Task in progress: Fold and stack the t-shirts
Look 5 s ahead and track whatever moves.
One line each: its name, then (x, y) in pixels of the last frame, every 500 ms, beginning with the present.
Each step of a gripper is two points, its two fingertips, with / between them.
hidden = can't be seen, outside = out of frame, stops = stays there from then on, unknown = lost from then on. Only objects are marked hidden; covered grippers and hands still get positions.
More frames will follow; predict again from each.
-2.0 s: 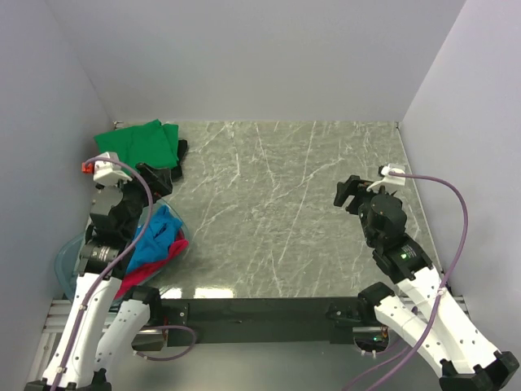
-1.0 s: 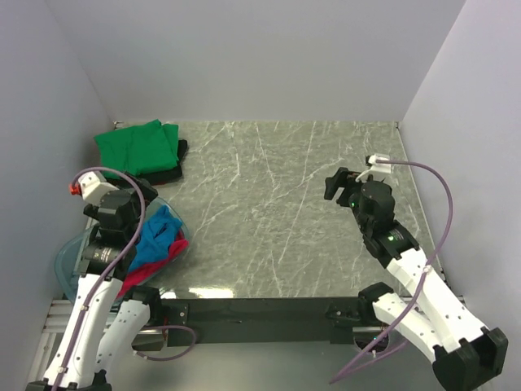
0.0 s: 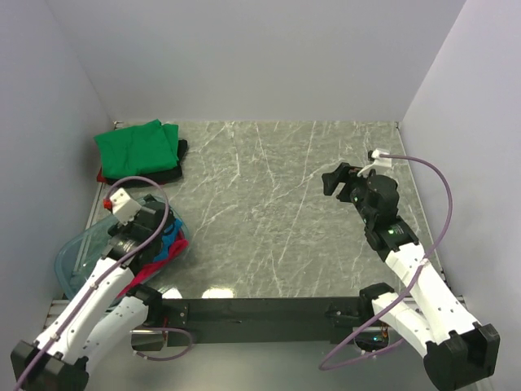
blue t-shirt: (153, 239) (153, 239) (159, 232) (207, 170) (294, 169) (316, 173) (316, 173) (314, 172) (306, 176) (293, 190) (287, 191)
robot's left gripper: (138, 234)/(161, 213) (156, 240)/(171, 228) (162, 224)/(162, 224) (192, 123)/(192, 123) (237, 119)/(260, 115) (256, 176)/(280, 176) (313, 197)/(334, 207) (318, 204)/(334, 212) (283, 211)/(283, 211) (235, 212)/(258, 213) (261, 223)/(283, 225)
robot's right gripper: (324, 174)/(346, 177) (326, 174)/(347, 177) (327, 174)/(348, 178) (329, 174)/(350, 178) (343, 176)/(364, 183) (340, 183)/(360, 190) (381, 185)/(397, 200) (383, 185)/(398, 198) (379, 187)/(392, 198) (341, 191)/(355, 197) (342, 190)/(356, 196)

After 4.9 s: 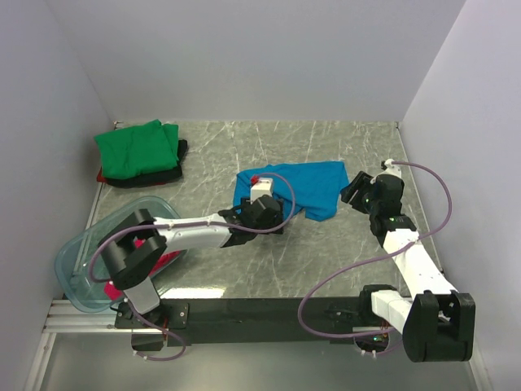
blue t-shirt: (287, 191) (287, 191) (287, 192) (286, 192) (285, 193) (279, 200) (265, 206) (256, 208) (246, 208) (259, 214) (267, 217)
robot's left gripper: (259, 220)/(282, 222) (268, 219)/(288, 220) (275, 213)/(293, 214) (267, 214)/(287, 215) (277, 218)/(277, 218) (238, 180)/(238, 180) (214, 196)/(215, 196) (209, 195)/(209, 195) (210, 190)/(210, 190) (203, 192)/(220, 190) (209, 195)/(231, 194)
robot's right gripper: (342, 190)/(356, 197) (341, 191)/(355, 197) (340, 192)/(354, 198) (339, 193)/(353, 199) (337, 194)/(350, 199) (313, 199)/(326, 203) (279, 212)/(292, 211) (283, 219)/(285, 219) (302, 201)/(302, 201) (346, 182)/(346, 182) (343, 193)/(343, 193)

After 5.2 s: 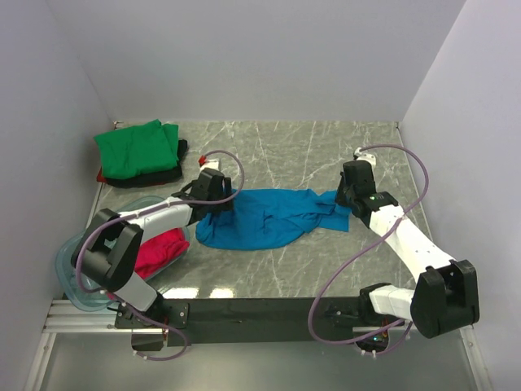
blue t-shirt: (267, 217) (267, 217) (267, 217) (267, 214) (264, 207) (262, 209) (262, 209) (262, 207) (260, 204) (262, 195) (272, 200)
robot's left gripper: (211, 203)/(231, 202) (219, 196)/(231, 195) (225, 197)/(227, 197) (217, 181)/(217, 181) (185, 181)/(185, 181) (183, 185)/(183, 185) (183, 185)/(183, 185) (185, 185)/(185, 185) (183, 179)/(183, 179) (162, 136)/(162, 136) (117, 142)/(117, 142)
robot's right gripper: (341, 195)/(341, 195) (340, 196)/(340, 196) (340, 197)/(340, 197) (340, 197)/(340, 197) (355, 172)/(356, 172) (331, 199)/(342, 202) (337, 223)/(346, 227) (342, 227)/(342, 227) (358, 194)/(358, 194) (411, 129)/(411, 129) (496, 151)/(496, 151)

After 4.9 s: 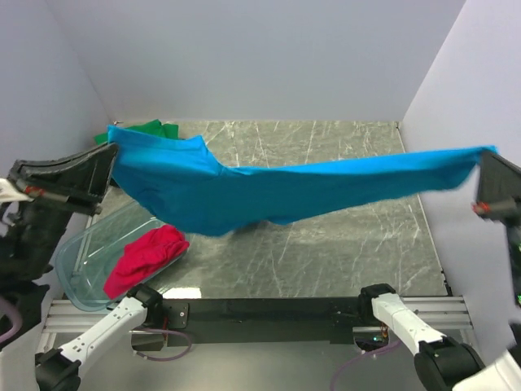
blue t-shirt: (265, 187) (295, 234) (296, 167) (296, 167) (296, 206) (292, 237) (292, 228) (292, 228) (292, 228) (290, 222) (286, 216)
robot's left gripper: (118, 140)/(118, 140) (173, 106)/(173, 106) (216, 86)/(216, 86) (173, 93)/(173, 93) (128, 100)/(128, 100) (238, 108)/(238, 108) (214, 120)/(239, 117) (231, 154)/(254, 150) (240, 175)/(260, 169) (237, 167)/(256, 158) (232, 160)/(249, 151)
robot's right gripper: (483, 142)/(483, 142) (434, 120)/(434, 120) (404, 89)/(404, 89) (450, 98)/(450, 98) (508, 125)/(508, 125) (396, 125)/(396, 125) (364, 139)/(379, 146) (353, 165)/(367, 171) (335, 178)/(346, 183) (315, 175)/(325, 178) (304, 169)/(313, 172)

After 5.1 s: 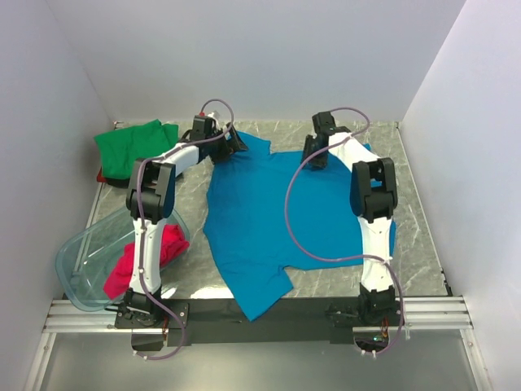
blue t-shirt: (285, 214) (278, 207) (278, 207) (278, 207) (278, 207) (278, 207) (278, 207) (278, 207) (280, 204) (283, 201) (283, 200)
robot's left gripper: (230, 159)/(247, 149) (224, 152)/(241, 143) (228, 141)/(255, 140) (223, 253)/(251, 253) (223, 299)/(249, 298) (225, 304)/(249, 304) (226, 303)/(239, 305) (238, 305)/(238, 305) (246, 273)/(246, 273) (245, 240)/(245, 240) (238, 242)/(238, 242)
robot's right gripper: (301, 167)/(311, 170) (287, 162)/(297, 165) (295, 139)/(311, 142) (333, 175)/(349, 181) (343, 181)/(358, 188) (344, 181)/(359, 189) (347, 181)/(362, 188) (350, 183)/(364, 190) (357, 187)/(372, 195) (383, 220)/(393, 233) (378, 227)/(386, 238)

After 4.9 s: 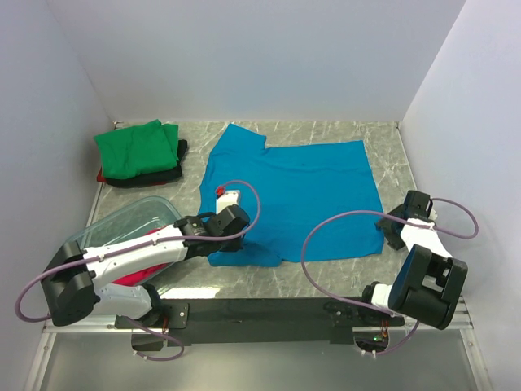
blue t-shirt: (283, 200) (283, 200) (283, 198) (282, 193) (281, 186) stops
robot's left gripper: (239, 242)/(239, 242) (235, 242)/(235, 242) (234, 230)/(234, 230) (232, 214)/(232, 214) (218, 190)/(218, 190) (213, 184)/(213, 184) stops
robot's right gripper: (379, 229)/(389, 241) (380, 230)/(380, 230) (383, 215)/(383, 215) (367, 190)/(370, 191) (373, 200)/(384, 207) (364, 212)/(374, 218) (362, 209)/(365, 211) (362, 190)/(370, 196) (371, 211)/(381, 217) (367, 213)/(367, 213) (368, 186)/(368, 186)

